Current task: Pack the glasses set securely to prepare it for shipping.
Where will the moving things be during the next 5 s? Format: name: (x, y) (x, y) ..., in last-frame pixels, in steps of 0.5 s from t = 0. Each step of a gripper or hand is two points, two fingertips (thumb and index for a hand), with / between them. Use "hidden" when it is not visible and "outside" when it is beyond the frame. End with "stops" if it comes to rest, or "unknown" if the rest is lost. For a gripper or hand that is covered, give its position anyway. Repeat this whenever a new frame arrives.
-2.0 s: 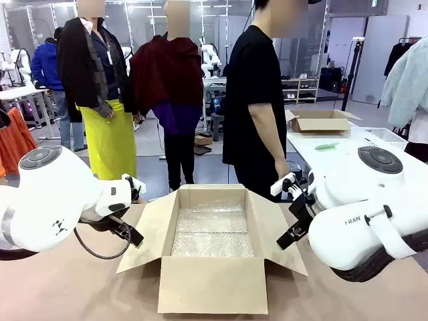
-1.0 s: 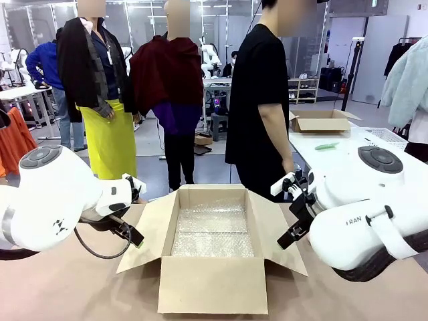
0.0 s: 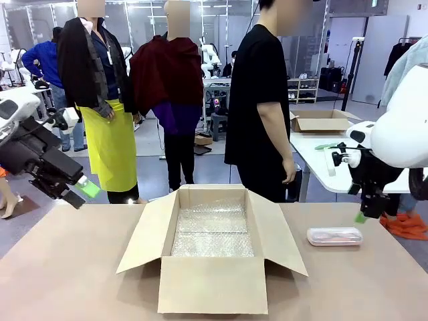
pink glasses case: (335, 237) (335, 237) (335, 237) (335, 237) (335, 237) (335, 237) (335, 236) (327, 228) (285, 212) (243, 196) (221, 204)
green glasses case: (326, 146) (326, 146) (325, 145) (321, 139) hidden hidden (328, 125) (326, 124) hidden hidden hidden
human hand on the left: (294, 179)/(284, 183) (293, 180)/(283, 184) (300, 174)/(291, 178) (349, 140)/(351, 143) (372, 133)/(378, 137) (368, 134)/(374, 138) (350, 118)/(357, 120) (336, 120)/(341, 121) (325, 124)/(330, 126) (314, 128)/(319, 131) outside
human hand on the right: outside outside (296, 135)/(302, 136) outside outside outside outside (320, 122)/(324, 128) outside outside outside
robot's right gripper: (353, 195)/(359, 221) (353, 196)/(360, 222) (334, 212)/(341, 232) (338, 222)/(346, 242) (341, 226)/(350, 246) (336, 231)/(344, 247) (336, 237)/(339, 244) (334, 220)/(341, 232) (316, 189)/(323, 200) (247, 189)/(248, 199) (225, 201)/(225, 211)

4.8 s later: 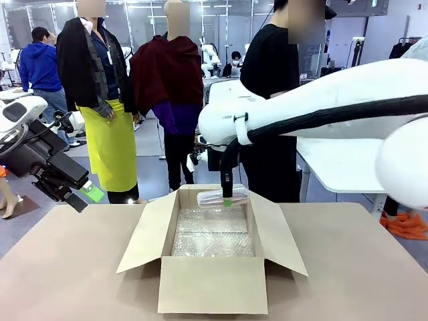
pink glasses case: (223, 197) (219, 214) (220, 220) stops
green glasses case: hidden hidden hidden hidden hidden hidden (294, 139) (296, 137) (301, 138) (319, 164) (335, 199)
human hand on the left: outside outside outside outside outside outside (292, 138)/(292, 145) (294, 137)/(296, 145) (300, 137)/(303, 146) (314, 161)/(320, 170) (321, 191)/(330, 200)
human hand on the right: outside outside outside outside outside outside outside outside (297, 128)/(305, 132) (301, 135)/(312, 137) (300, 138)/(313, 140)
robot's left gripper: (101, 201)/(86, 208) (101, 201)/(86, 208) (101, 201)/(86, 208) (101, 201)/(86, 208) (101, 201)/(86, 208) (101, 201)/(86, 208) (107, 178)/(89, 197) (114, 177)/(96, 201) (110, 172)/(95, 198) stops
robot's right gripper: (226, 195)/(227, 205) (223, 214)/(223, 224) (223, 211)/(222, 226) (223, 211)/(223, 226) (223, 211)/(223, 226) (223, 211)/(223, 226) (236, 183)/(231, 197) (272, 184)/(260, 196) (337, 190)/(313, 196) (381, 203)/(347, 201) (389, 208)/(352, 204)

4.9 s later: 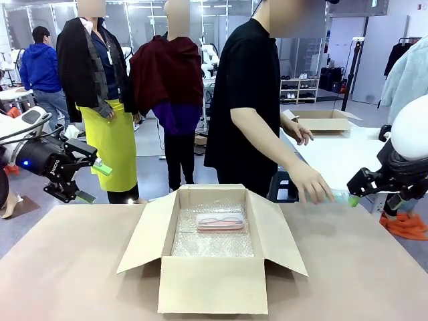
green glasses case: (335, 197) (336, 209) (337, 221) (338, 231) stops
human hand on the left: (324, 192)/(334, 201) (309, 187)/(314, 197) (294, 183)/(294, 192) (289, 177)/(286, 187) (326, 169)/(326, 180) (339, 170)/(340, 180) (330, 169)/(326, 177) (331, 132)/(331, 138) (345, 136)/(348, 142) (347, 147)/(351, 153) (345, 156)/(350, 162)
human hand on the right: (300, 138)/(313, 140) (301, 137)/(311, 139) (302, 135)/(309, 138) (302, 135)/(307, 139) (302, 141)/(306, 145) outside (304, 148)/(310, 151) (316, 116)/(321, 114) outside outside outside
robot's right gripper: (390, 208)/(353, 204) (387, 207)/(351, 203) (387, 207)/(351, 203) (381, 204)/(348, 203) (369, 185)/(359, 203) (368, 179)/(378, 201) (359, 189)/(372, 209) (352, 192)/(363, 208) (344, 194)/(354, 209) (339, 210)/(349, 225) (339, 222)/(348, 238)

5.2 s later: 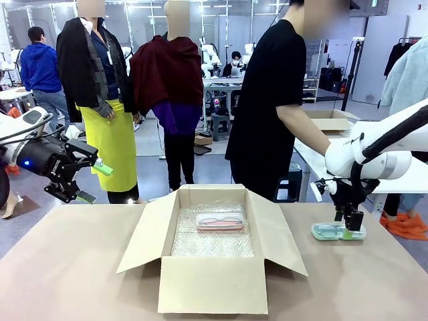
green glasses case: (338, 231) (338, 231) (339, 233) (343, 223) (343, 193) (322, 172) (267, 180) (229, 209) (218, 231) (217, 244) (217, 248)
open brown cardboard box: (322, 122) (322, 122) (322, 122) (321, 117) (327, 128) (332, 138) (333, 139) (333, 139) (333, 139) hidden hidden
clear bubble wrap sheet: hidden (325, 148) (332, 128) (353, 114) (376, 114) (378, 111) (330, 101) hidden hidden hidden hidden
human hand on the left: (341, 156)/(346, 162) (346, 136)/(345, 142) (351, 102)/(352, 106) (364, 89)/(366, 94) outside outside (310, 96)/(313, 100) outside outside outside outside
human hand on the right: outside outside (310, 120)/(317, 122) outside (301, 120)/(306, 123) outside (310, 129)/(324, 126) outside outside outside outside
robot's right gripper: (339, 222)/(347, 238) (335, 227)/(341, 243) (337, 232)/(341, 241) (338, 228)/(342, 240) (345, 187)/(351, 197) (322, 170)/(327, 179) (261, 181)/(263, 190) (225, 209)/(224, 222) (216, 230)/(216, 244) (217, 242)/(217, 258) (217, 235)/(216, 256)

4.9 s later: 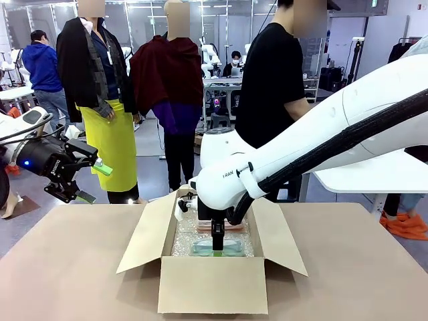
human hand on the left: outside outside outside outside outside (289, 171)/(281, 177) (290, 179)/(279, 183) (291, 179)/(280, 183) stops
robot's left gripper: (111, 174)/(95, 200) (111, 174)/(95, 200) (111, 174)/(95, 200) (111, 174)/(95, 200) (112, 176)/(97, 202) (107, 167)/(103, 194) (107, 173)/(105, 200) (107, 172)/(108, 196) (107, 178)/(107, 200) (104, 201)/(105, 222) (110, 208)/(113, 228)
robot's right gripper: (217, 236)/(216, 257) (219, 233)/(218, 255) (218, 233)/(217, 254) (218, 233)/(216, 254) (224, 212)/(219, 232) (270, 187)/(250, 200) (331, 188)/(305, 194) (354, 192)/(329, 198) (351, 192)/(325, 198) stops

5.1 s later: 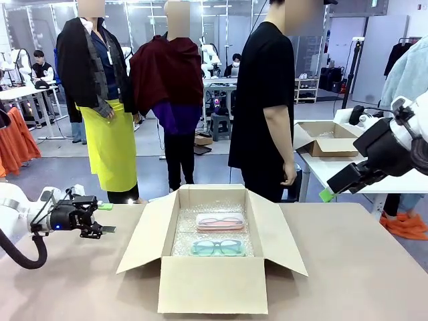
pink glasses case: (220, 221) (220, 221) (220, 221) (220, 221) (219, 221) (210, 223) (188, 226) (166, 230) (133, 227) (119, 226) (113, 225)
green glasses case: (217, 248) (217, 248) (217, 248) (217, 248) (216, 248) (205, 250) (178, 255) (152, 260) (118, 257) (103, 255) (96, 253)
open cardboard box with bubble wrap lining: (212, 246) (212, 246) (212, 246) (212, 246) (210, 246) (197, 247) (168, 250) (138, 253) (104, 252) (89, 251) (83, 250)
human hand on the left: (294, 180)/(282, 184) (294, 180)/(282, 184) (292, 179)/(281, 183) (292, 179)/(281, 183) (292, 179)/(280, 183) (291, 178)/(280, 182) (292, 178)/(280, 182) (292, 178)/(281, 182) (307, 156)/(298, 161) (311, 147)/(306, 152) (312, 144)/(310, 150)
human hand on the right: outside outside outside outside outside outside outside outside (300, 110)/(308, 114) (316, 119)/(322, 121) (328, 126)/(332, 128)
robot's left gripper: (113, 208)/(116, 228) (127, 216)/(128, 235) (137, 216)/(138, 234) (146, 222)/(147, 231) (140, 216)/(140, 218) (138, 218)/(138, 219) (108, 220)/(108, 221) (69, 221)/(69, 222) (33, 221)/(33, 222) (12, 218)/(13, 223) (10, 211)/(11, 224)

